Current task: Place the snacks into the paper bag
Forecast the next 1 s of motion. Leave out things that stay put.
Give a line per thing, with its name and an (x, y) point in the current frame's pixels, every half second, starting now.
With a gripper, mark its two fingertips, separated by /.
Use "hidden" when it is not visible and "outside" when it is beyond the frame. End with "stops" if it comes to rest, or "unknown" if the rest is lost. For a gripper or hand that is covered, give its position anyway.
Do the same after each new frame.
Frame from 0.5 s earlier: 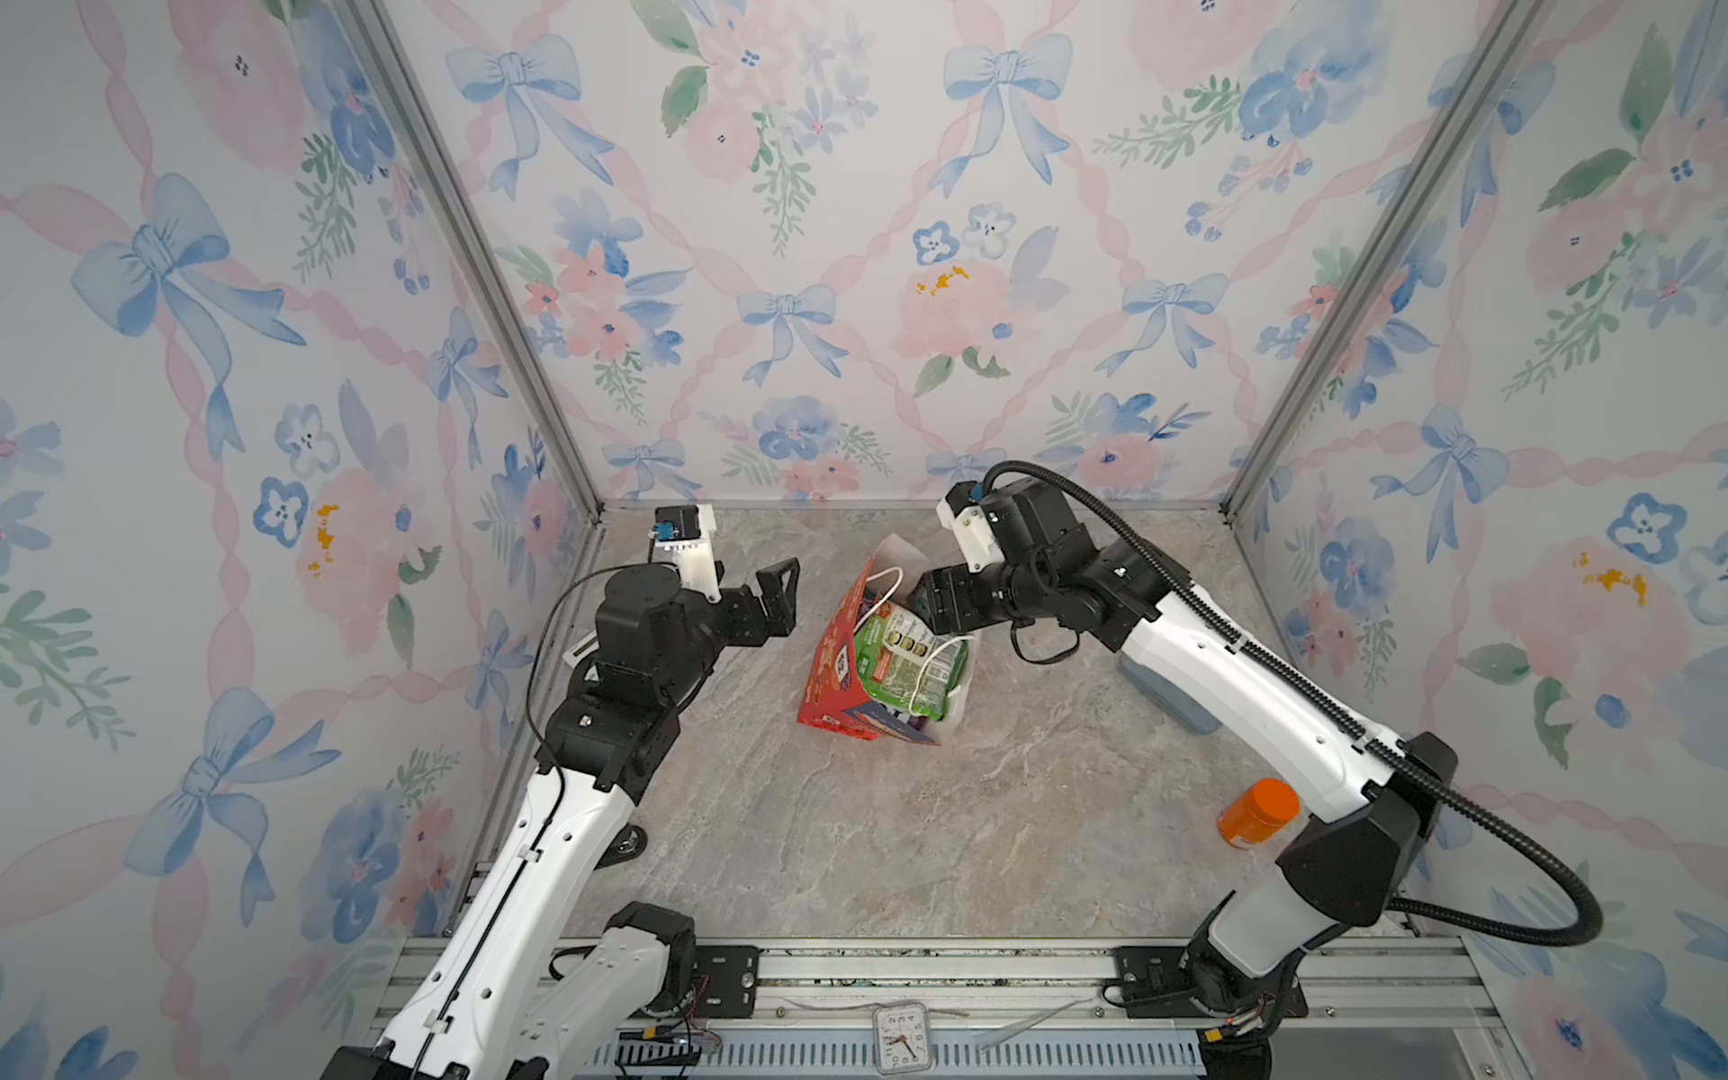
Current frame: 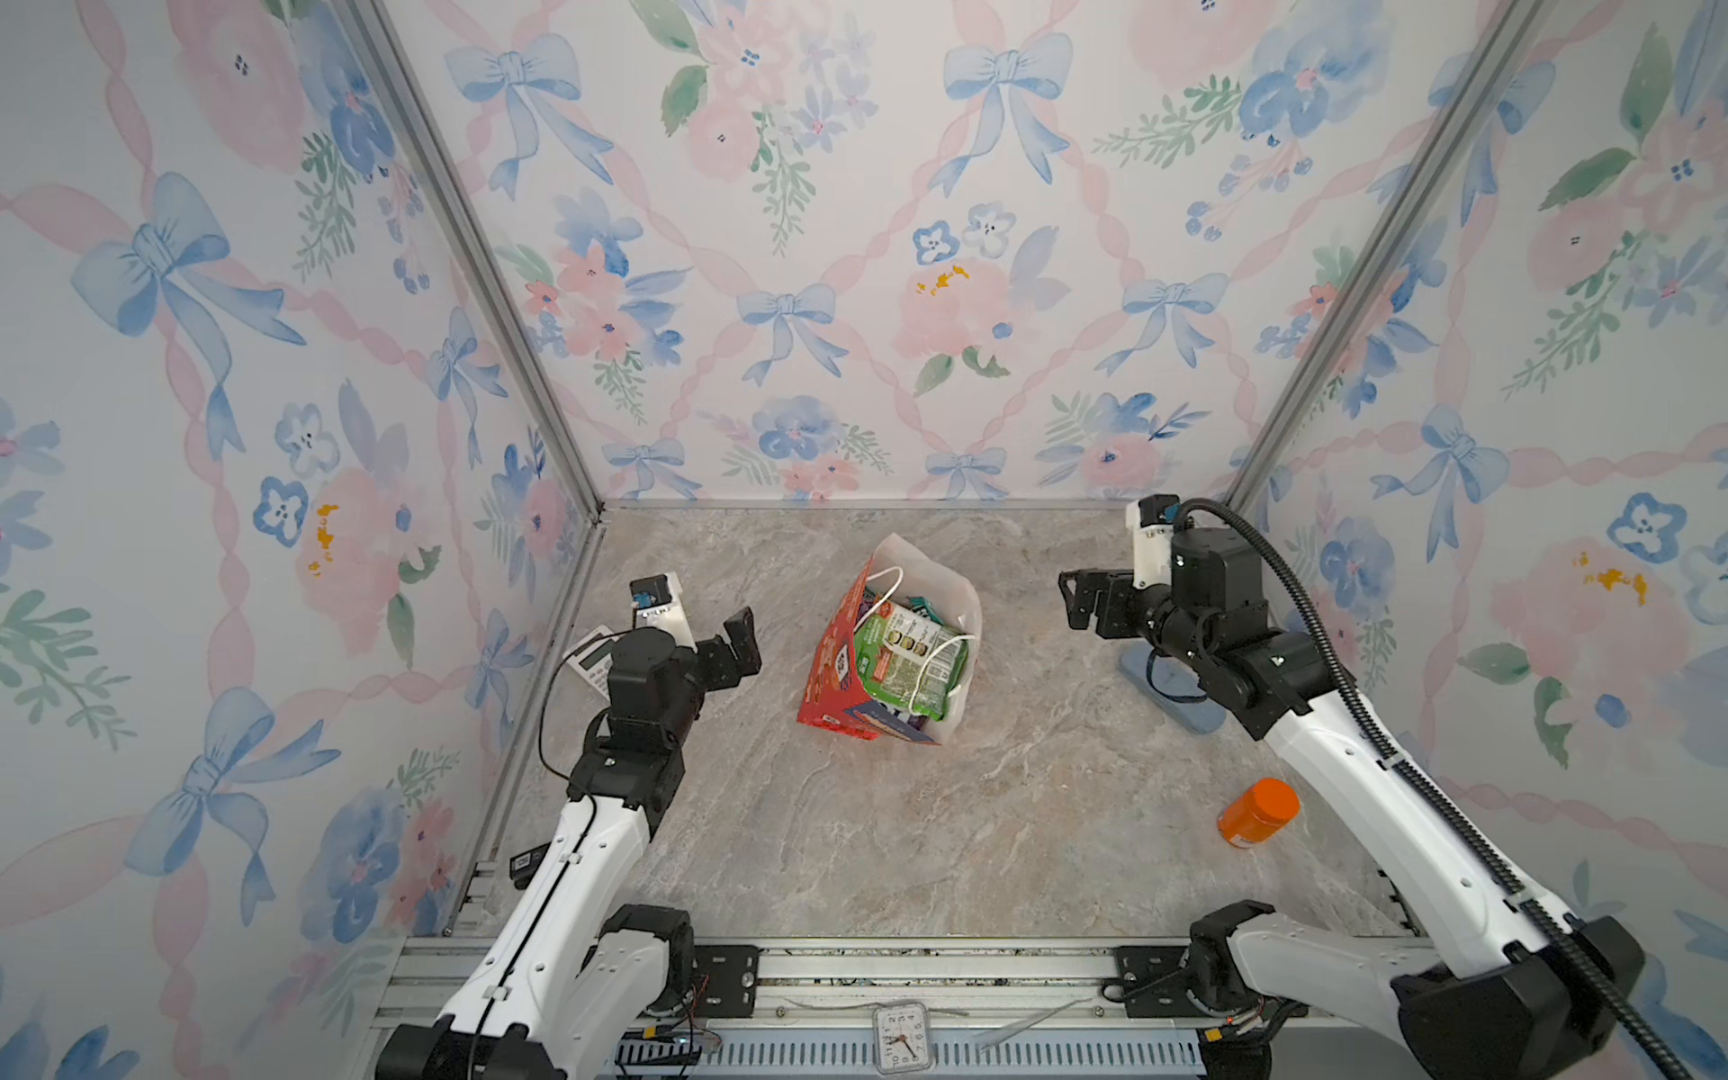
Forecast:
robot's left gripper: (683, 626)/(750, 613) (670, 672)/(738, 670) (678, 666)/(742, 667)
robot's right gripper: (1063, 579)/(1132, 578) (1132, 643)/(1204, 651) (1112, 671)/(1178, 673)

